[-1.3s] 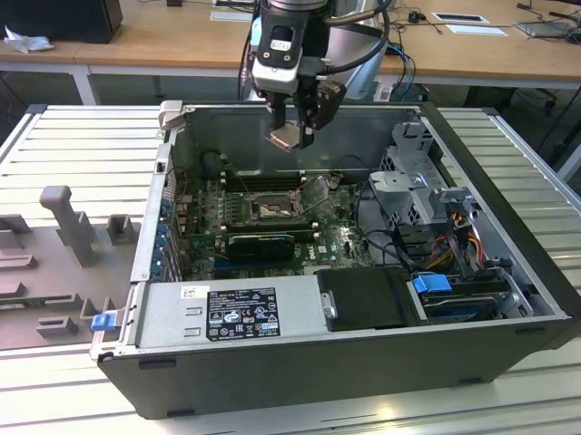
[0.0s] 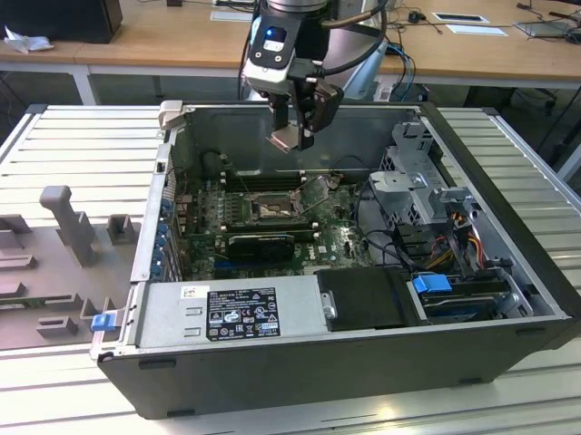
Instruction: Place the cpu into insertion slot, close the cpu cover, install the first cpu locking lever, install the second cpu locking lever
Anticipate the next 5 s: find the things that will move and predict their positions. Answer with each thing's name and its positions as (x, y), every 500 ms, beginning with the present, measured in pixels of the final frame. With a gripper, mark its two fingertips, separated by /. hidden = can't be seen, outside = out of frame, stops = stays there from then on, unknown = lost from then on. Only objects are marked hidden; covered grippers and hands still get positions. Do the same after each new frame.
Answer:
square silver CPU chip: (287, 138) (287, 138) (287, 139) (288, 140) (288, 140) (286, 142) (286, 143) (286, 144) (285, 145) (285, 148) (285, 152)
gripper: (304, 148)/(283, 133) (304, 149)/(283, 133) (303, 150)/(284, 134) (303, 151)/(285, 134) (303, 152)/(286, 135) (301, 153)/(285, 135) (300, 154)/(285, 136) (300, 156)/(285, 138) (299, 157)/(286, 139) (299, 161)/(286, 142) (298, 164)/(286, 145)

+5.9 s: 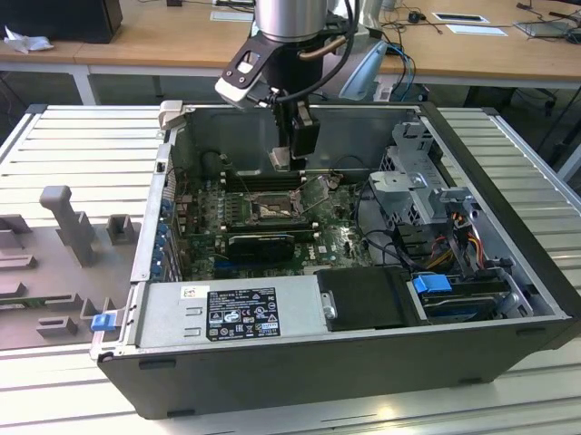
square silver CPU chip: (285, 158) (285, 162) (285, 164) (285, 165) (285, 167) (283, 173) (282, 178) (281, 181) (281, 182) stops
gripper: (296, 169)/(287, 150) (296, 174)/(287, 155) (295, 177)/(287, 158) (294, 178)/(287, 159) (294, 180)/(287, 161) (292, 185)/(287, 166) (290, 191)/(285, 172) (289, 195)/(284, 175) stops

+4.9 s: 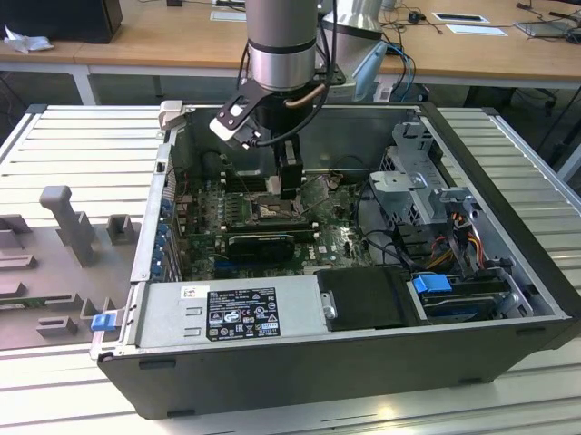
square silver CPU chip: (281, 185) (280, 187) (280, 189) (280, 190) (279, 192) (279, 193) (278, 195) (275, 197) (274, 199) stops
gripper: (288, 199)/(284, 179) (288, 200)/(284, 181) (287, 203)/(284, 184) (287, 204)/(283, 185) (286, 206)/(283, 186) (286, 207)/(283, 188) (284, 208)/(282, 189) (281, 211)/(278, 192) (278, 212)/(276, 193) (278, 215)/(276, 197) (278, 216)/(276, 198)

